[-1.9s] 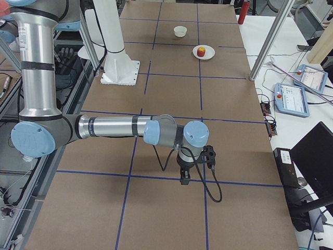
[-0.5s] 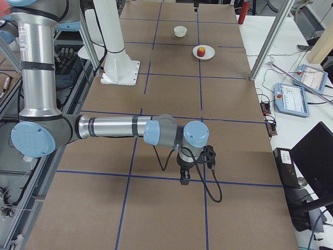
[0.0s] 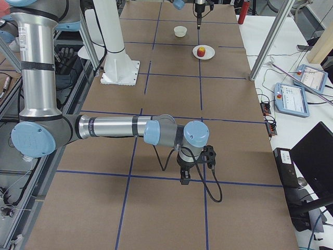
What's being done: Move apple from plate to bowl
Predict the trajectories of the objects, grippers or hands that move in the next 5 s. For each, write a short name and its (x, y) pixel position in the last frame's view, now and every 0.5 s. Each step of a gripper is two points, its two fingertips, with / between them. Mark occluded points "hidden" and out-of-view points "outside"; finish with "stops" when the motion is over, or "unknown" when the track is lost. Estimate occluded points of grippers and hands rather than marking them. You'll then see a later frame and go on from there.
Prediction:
red and yellow apple: (201, 52) (201, 52) (201, 52) (201, 52) (201, 52) (202, 49) (202, 41) (193, 34) (184, 26) (181, 24) (181, 25)
right gripper: (199, 30)/(199, 26) (200, 40)/(200, 35) (202, 49)/(202, 45) (202, 52)/(202, 48) (201, 53)/(201, 49) (202, 51)/(202, 47) (202, 44)/(201, 40) (193, 36)/(192, 32) (184, 29)/(184, 25) (180, 26)/(180, 23) (180, 27)/(180, 24)

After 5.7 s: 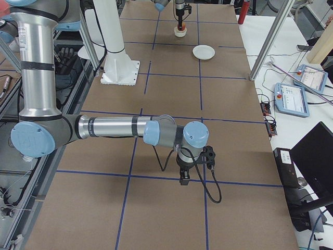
right gripper: (180, 29)/(180, 26) (180, 30)/(180, 25) (184, 21)/(184, 17) (189, 12)/(189, 8) outside outside outside outside outside outside outside

